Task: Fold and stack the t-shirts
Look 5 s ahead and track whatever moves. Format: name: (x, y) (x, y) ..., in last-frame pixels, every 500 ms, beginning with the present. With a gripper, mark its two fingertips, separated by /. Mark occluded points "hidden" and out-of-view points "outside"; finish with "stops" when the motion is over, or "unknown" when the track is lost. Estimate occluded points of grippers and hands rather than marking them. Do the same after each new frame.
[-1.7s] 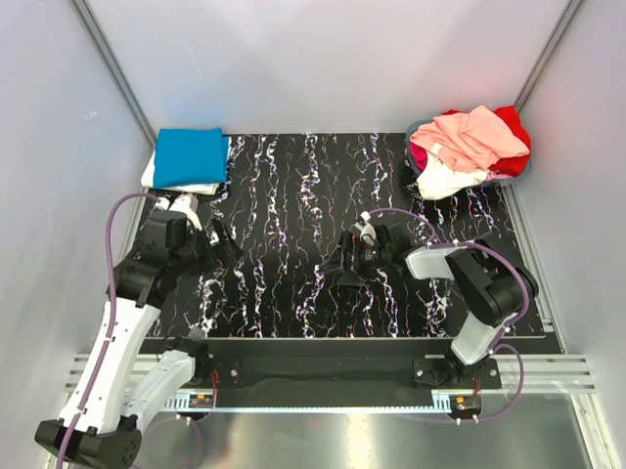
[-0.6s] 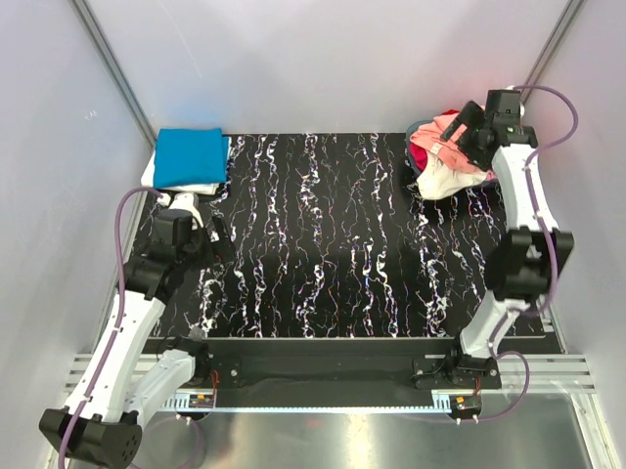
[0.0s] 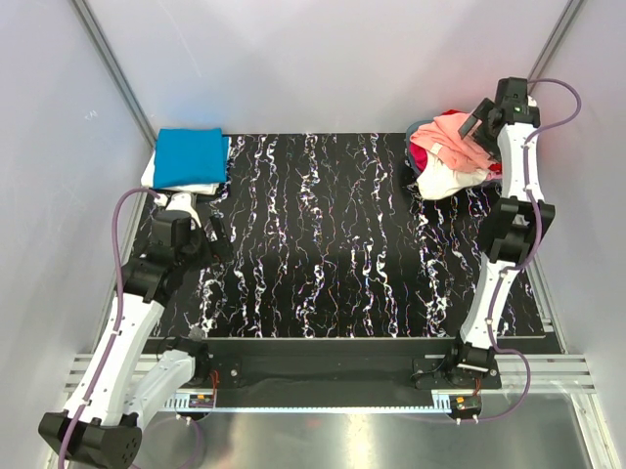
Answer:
salmon pink t-shirt: (468, 139) (465, 139) (401, 135) (335, 182) (351, 262) (354, 281) (352, 279) (354, 277) (344, 277) (332, 277) (333, 286)
robot's left gripper: (197, 254)/(231, 246) (196, 254)/(230, 246) (195, 254)/(229, 245) (188, 254)/(223, 244) (186, 254)/(221, 244) (238, 274)/(268, 273) (280, 333)/(309, 339) (295, 334)/(300, 335) (289, 311)/(289, 311) (221, 242)/(221, 242) (231, 263)/(231, 263)
robot's right gripper: (464, 139)/(489, 158) (472, 156)/(476, 159) (437, 142)/(437, 142) (417, 108)/(417, 108) (390, 246)/(415, 265) (402, 246)/(429, 265) (389, 290)/(413, 310) (388, 288)/(406, 304) (398, 283)/(398, 283) (425, 222)/(425, 222) (392, 229)/(419, 241)

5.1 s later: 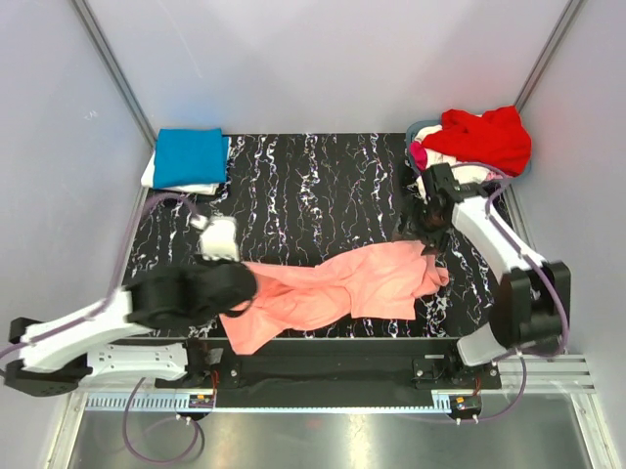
salmon pink t-shirt: (331, 289) (331, 289) (331, 289) (324, 279) (316, 264) (325, 265) (346, 278) (336, 272) (324, 262) stops
robot's left gripper: (240, 272)/(240, 272) (252, 281)/(252, 281) (254, 284)/(254, 284) (251, 286)/(251, 286) (206, 223)/(206, 223) (98, 221)/(98, 221) (134, 210)/(134, 210) (213, 190)/(213, 190) (196, 189)/(230, 186) (184, 253)/(220, 246) (186, 248)/(222, 240)
robot's right gripper: (394, 240)/(421, 252) (402, 308)/(416, 319) (402, 304)/(416, 315) (407, 300)/(407, 300) (446, 201)/(446, 201) (559, 205)/(559, 205) (594, 160)/(594, 160) (402, 143)/(404, 144) (381, 172)/(409, 183) (366, 169)/(382, 178) (361, 171)/(377, 181)

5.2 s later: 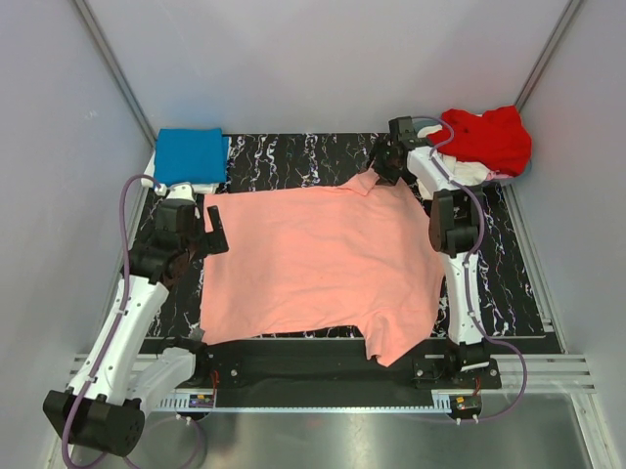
salmon pink t-shirt: (325, 262) (325, 262) (325, 259) (326, 257) (326, 256) (326, 249) (325, 241) stops
robot's left gripper: (186, 247)/(221, 239) (187, 245)/(222, 238) (187, 245)/(223, 238) (192, 248)/(227, 242) (218, 256)/(248, 247) (232, 226)/(260, 218) (228, 215)/(255, 207) (206, 293)/(232, 274) (199, 316)/(218, 294) (200, 303)/(211, 288) (206, 291)/(206, 291)
robot's right gripper: (360, 173)/(376, 183) (348, 170)/(365, 180) (330, 144)/(342, 158) (358, 123)/(381, 138) (377, 200)/(405, 210) (371, 195)/(398, 202) (370, 179)/(395, 187) (369, 167)/(397, 179) (367, 222)/(394, 236) (368, 230)/(394, 243) (388, 273)/(417, 289)

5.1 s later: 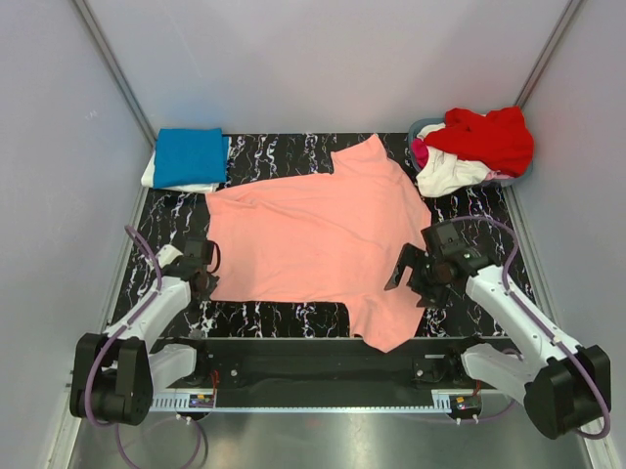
robot's left gripper: (206, 290)/(206, 290) (205, 291)/(205, 291) (204, 291)/(204, 291) (205, 291)/(205, 291) (206, 287)/(206, 287) (214, 295)/(214, 295) (204, 299)/(204, 298) (206, 292)/(207, 292) (205, 281)/(206, 280) (202, 282)/(204, 281) (201, 278)/(206, 274)
robot's right gripper: (387, 288)/(416, 304) (379, 344)/(403, 353) (376, 340)/(396, 347) (383, 341)/(383, 341) (389, 327)/(389, 327) (404, 314)/(404, 314) (406, 325)/(406, 325) (388, 280)/(388, 280) (383, 240)/(383, 240) (382, 232)/(382, 232) (386, 228)/(386, 228)

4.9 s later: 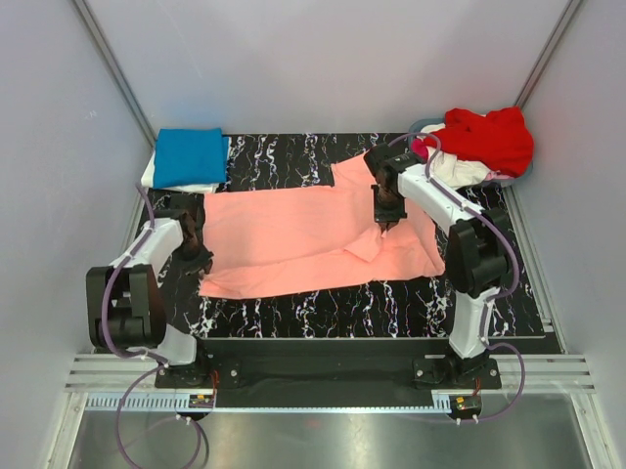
robot's left gripper: (201, 277)/(206, 274) (176, 266)/(196, 252) (169, 266)/(192, 253) (172, 264)/(193, 252) (173, 263)/(193, 251) (173, 261)/(193, 249) (173, 261)/(193, 249) (172, 261)/(192, 250) (216, 273)/(225, 269) (221, 269)/(225, 267) (205, 242)/(213, 238)
robot's right gripper: (386, 229)/(386, 229) (384, 206)/(412, 208) (380, 236)/(386, 238) (375, 236)/(385, 240) (372, 233)/(384, 237) (362, 213)/(373, 217) (340, 191)/(352, 199) (378, 215)/(397, 223) (413, 248)/(419, 251) (410, 249)/(415, 252) (410, 251)/(415, 254)

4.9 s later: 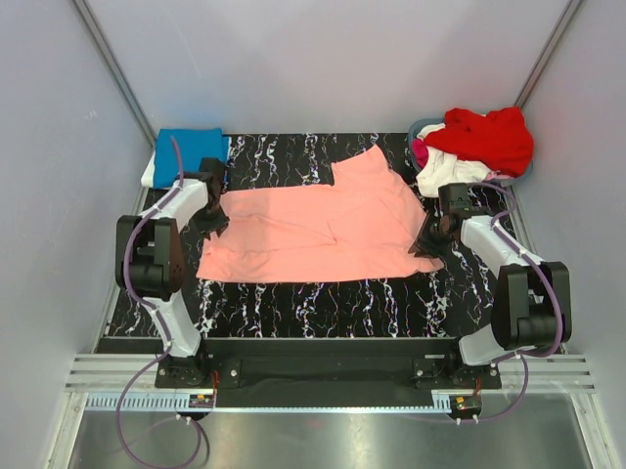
salmon pink t-shirt: (323, 228) (323, 228) (323, 228) (322, 228) (322, 231) (326, 242) (329, 249) stops
robot's left gripper: (209, 238)/(216, 235) (190, 288)/(209, 273) (187, 294)/(205, 274) (196, 281)/(200, 277) (187, 271)/(187, 271) (175, 285)/(183, 275) (153, 270)/(181, 247) (156, 270)/(186, 250) (153, 268)/(184, 247) stops
robot's right gripper: (410, 251)/(415, 254) (415, 249)/(430, 259) (423, 265)/(437, 277) (425, 267)/(427, 269) (439, 268)/(439, 268) (436, 272)/(446, 286) (431, 238)/(452, 263) (396, 157)/(419, 170) (377, 160)/(398, 167) (381, 167)/(395, 171) (391, 174)/(391, 174)

